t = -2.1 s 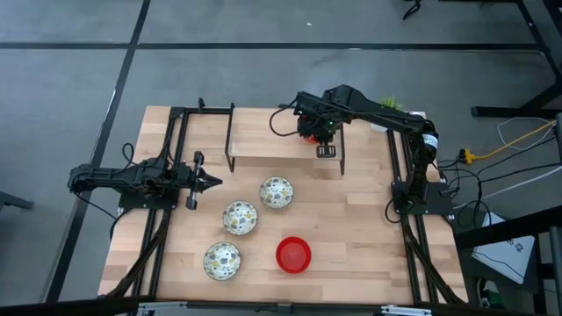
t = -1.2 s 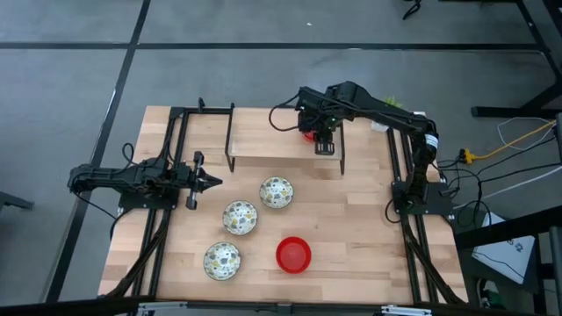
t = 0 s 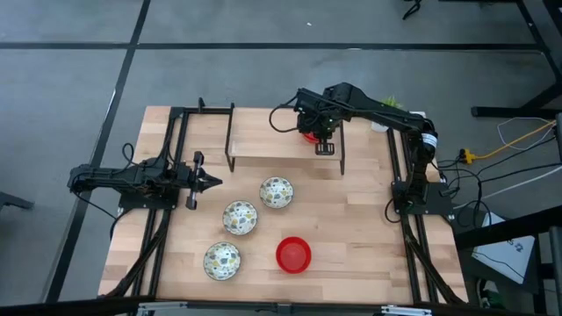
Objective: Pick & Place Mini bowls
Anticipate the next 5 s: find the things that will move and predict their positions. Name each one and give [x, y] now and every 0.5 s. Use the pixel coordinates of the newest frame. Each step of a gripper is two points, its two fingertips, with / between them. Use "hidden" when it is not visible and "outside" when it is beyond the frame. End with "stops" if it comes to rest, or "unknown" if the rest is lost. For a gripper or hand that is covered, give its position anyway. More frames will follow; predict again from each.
robot's right gripper: [317, 133]/[317, 133] [317, 132]/[317, 132] [317, 135]/[317, 135] [315, 138]/[315, 138] [316, 135]/[316, 134] [320, 166]/[319, 161] [322, 210]/[320, 200] [319, 247]/[315, 238] [305, 269]/[299, 261] [302, 279]/[297, 271] [295, 274]/[291, 266]

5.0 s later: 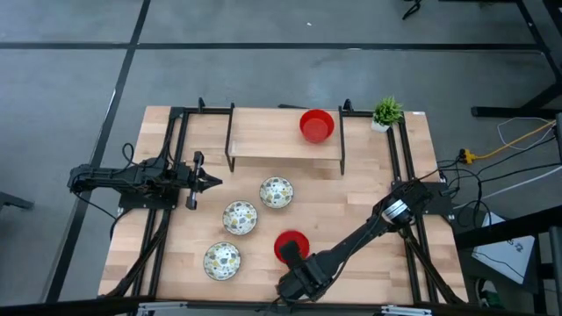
red mini bowl: [292, 248] [292, 241] [292, 238] [292, 236] [292, 236] [292, 236] [292, 236] [292, 235] [292, 237] [286, 239] [281, 241]
robot's right gripper: [295, 274]/[291, 266] [292, 269]/[288, 261] [289, 261]/[286, 253] [290, 255]/[290, 246] [291, 255]/[291, 246] [291, 255]/[290, 247] [288, 256]/[288, 247] [288, 252]/[288, 251] [289, 254]/[289, 254] [286, 258]/[286, 258] [281, 259]/[281, 259]

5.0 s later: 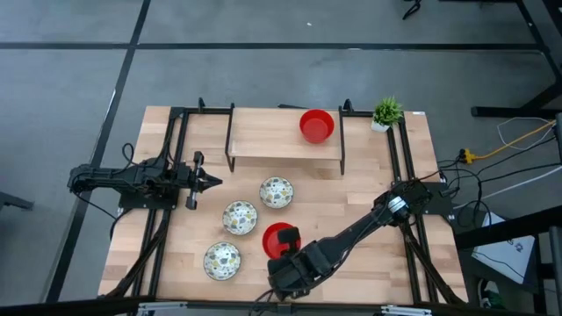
red mini bowl: [281, 241] [283, 214] [285, 186] [287, 158] [297, 146] [306, 135] [316, 123] stops
robot's right gripper: [281, 259]/[281, 259] [274, 237]/[274, 236] [274, 208]/[274, 208] [288, 176]/[288, 176] [301, 146]/[301, 146] [310, 128]/[310, 128] [314, 126]/[314, 126] [320, 130]/[320, 130] stops

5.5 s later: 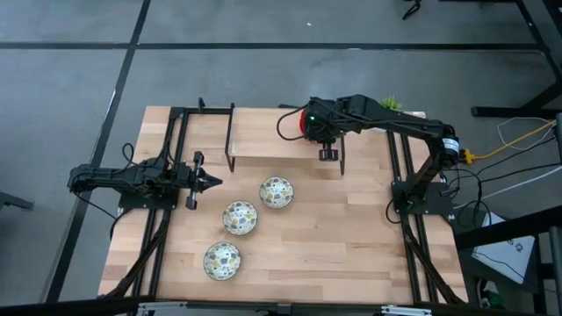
robot's right gripper: [317, 134]/[317, 134] [315, 134]/[315, 133] [315, 135]/[315, 133] [315, 135]/[315, 133] [316, 136]/[316, 129] [316, 133]/[316, 126] [317, 132]/[317, 132] [317, 133]/[317, 133] [319, 133]/[319, 133] [323, 130]/[323, 130] [312, 150]/[312, 149]

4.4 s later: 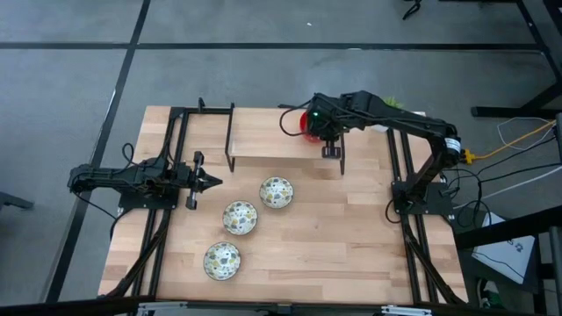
robot's right gripper: [321, 132]/[321, 132] [315, 144]/[315, 143] [302, 172]/[302, 172] [303, 193]/[303, 193] [303, 214]/[303, 214] [312, 222]/[311, 222] [333, 211]/[333, 211] [339, 197]/[339, 196] [343, 186]/[343, 185] [347, 178]/[347, 177] [350, 175]/[350, 174]

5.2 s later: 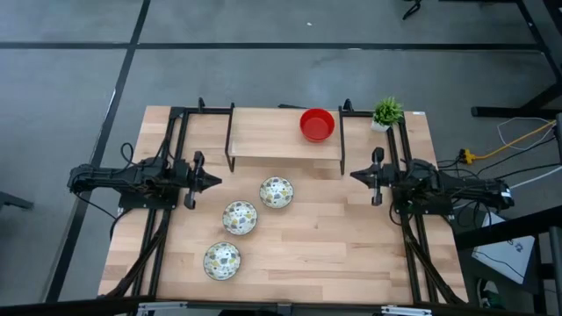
robot's left gripper: [222, 181]/[222, 181] [215, 187]/[215, 187] [227, 185]/[227, 187] [241, 196]/[240, 197] [248, 209]/[247, 211] [249, 223]/[248, 224] [251, 227]/[251, 233] [249, 230]/[249, 237] [248, 227]/[248, 235] [246, 226]/[247, 230] [246, 227]/[246, 228]

